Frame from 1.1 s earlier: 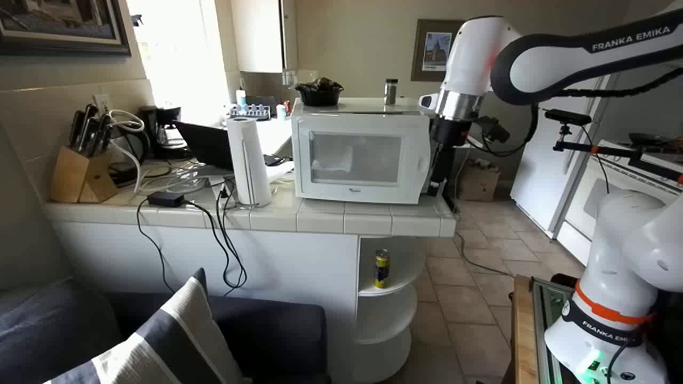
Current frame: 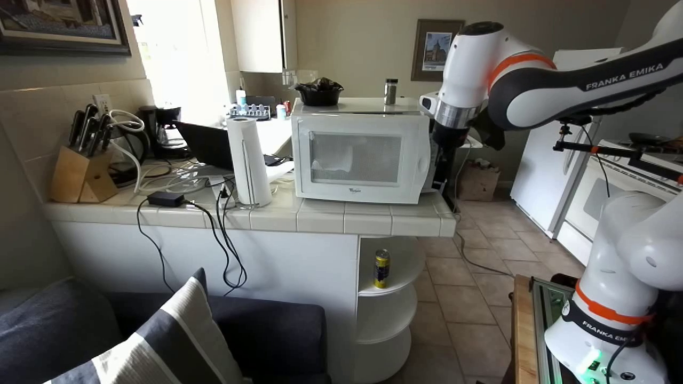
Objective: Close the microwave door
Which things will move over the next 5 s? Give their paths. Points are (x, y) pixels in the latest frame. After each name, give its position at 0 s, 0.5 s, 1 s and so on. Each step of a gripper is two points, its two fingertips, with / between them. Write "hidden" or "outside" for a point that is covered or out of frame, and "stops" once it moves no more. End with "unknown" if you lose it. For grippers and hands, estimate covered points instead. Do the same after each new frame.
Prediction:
gripper: (438, 166)/(435, 187) (440, 154)/(438, 171) (430, 156)/(430, 157) (427, 157)/(427, 157) (427, 163)/(427, 163) (425, 162)/(425, 162) (421, 159)/(421, 159) (421, 158)/(421, 159) (419, 154)/(419, 154) stops

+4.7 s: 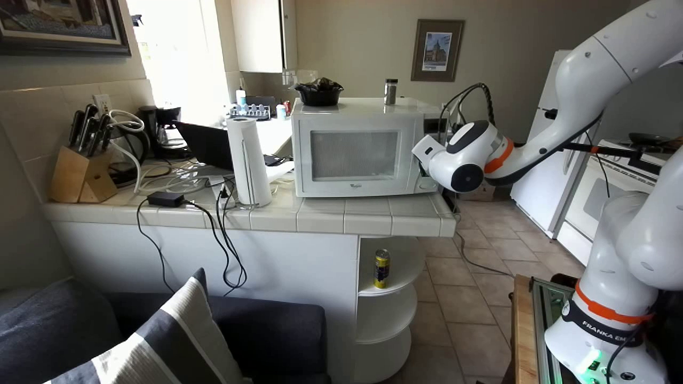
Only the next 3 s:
gripper: (418, 152)/(418, 152) (417, 155)/(417, 155) (424, 172)/(424, 172) (441, 181)/(440, 186) (444, 173)/(440, 189) (440, 163)/(430, 176) (438, 150)/(429, 160)

